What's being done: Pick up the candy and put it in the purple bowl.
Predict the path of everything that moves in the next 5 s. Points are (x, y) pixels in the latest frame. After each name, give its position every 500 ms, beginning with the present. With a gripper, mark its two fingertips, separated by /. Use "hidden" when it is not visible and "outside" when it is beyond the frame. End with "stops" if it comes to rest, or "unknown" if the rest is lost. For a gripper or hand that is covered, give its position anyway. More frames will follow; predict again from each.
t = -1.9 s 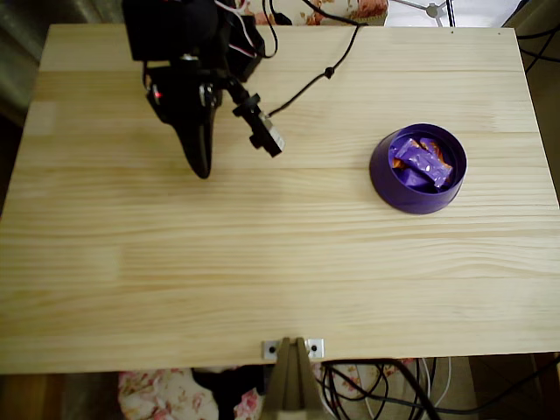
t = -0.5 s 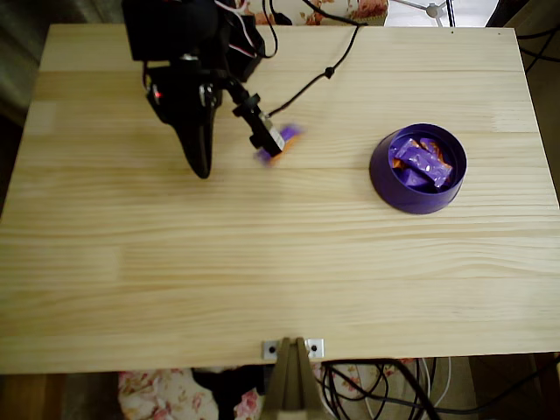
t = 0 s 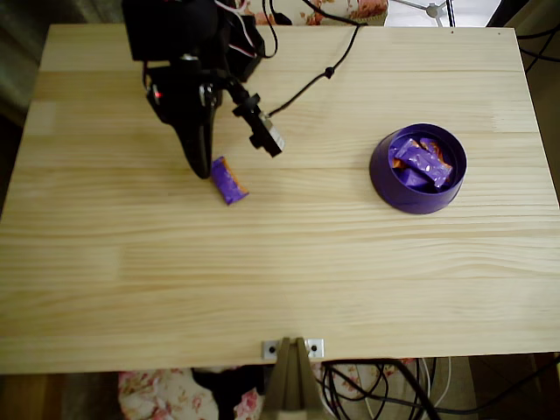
gripper: (206, 178)/(206, 178) (206, 178)/(206, 178) (206, 178)/(206, 178) (206, 178)/(206, 178) (212, 177)/(212, 177) (225, 168)/(225, 168) (197, 126)/(197, 126) (213, 100)/(213, 100) (218, 129)/(214, 133) (223, 153)/(196, 171) (233, 170)/(199, 191)

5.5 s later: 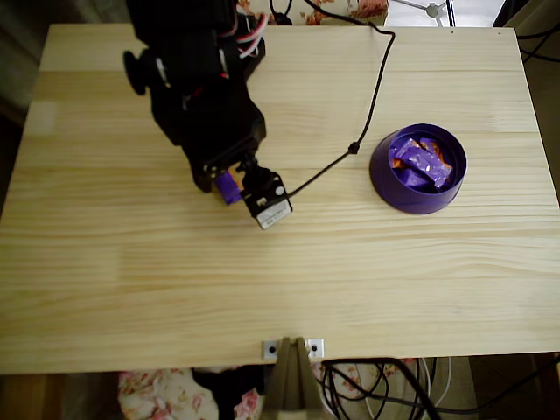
purple wrapped candy: (227, 180) (227, 180) (210, 177) (202, 159) (230, 143) (303, 111) (375, 76) (418, 62) (442, 66) (431, 96) (455, 103)
gripper: (243, 167)/(211, 187) (240, 175)/(219, 188) (222, 177)/(207, 186) (214, 158)/(199, 168) (232, 144)/(218, 156) (312, 113)/(300, 124) (385, 86)/(378, 96) (432, 54)/(429, 64) (442, 75)/(442, 86) (431, 100)/(430, 112) (459, 104)/(460, 116)

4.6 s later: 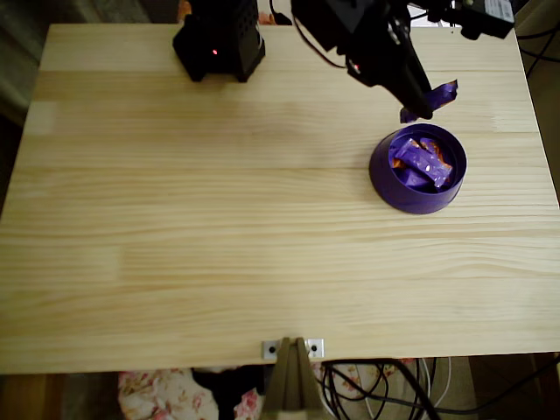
purple wrapped candy: (429, 102) (462, 103) (473, 118) (456, 153) (449, 173) stops
gripper: (432, 104)/(431, 116) (466, 106)/(467, 118) (475, 120)/(476, 133) (468, 131)/(468, 144) (466, 132)/(464, 154) (440, 145)/(440, 145) (304, 180)/(304, 180) (231, 182)/(231, 182) (219, 179)/(219, 179) stops

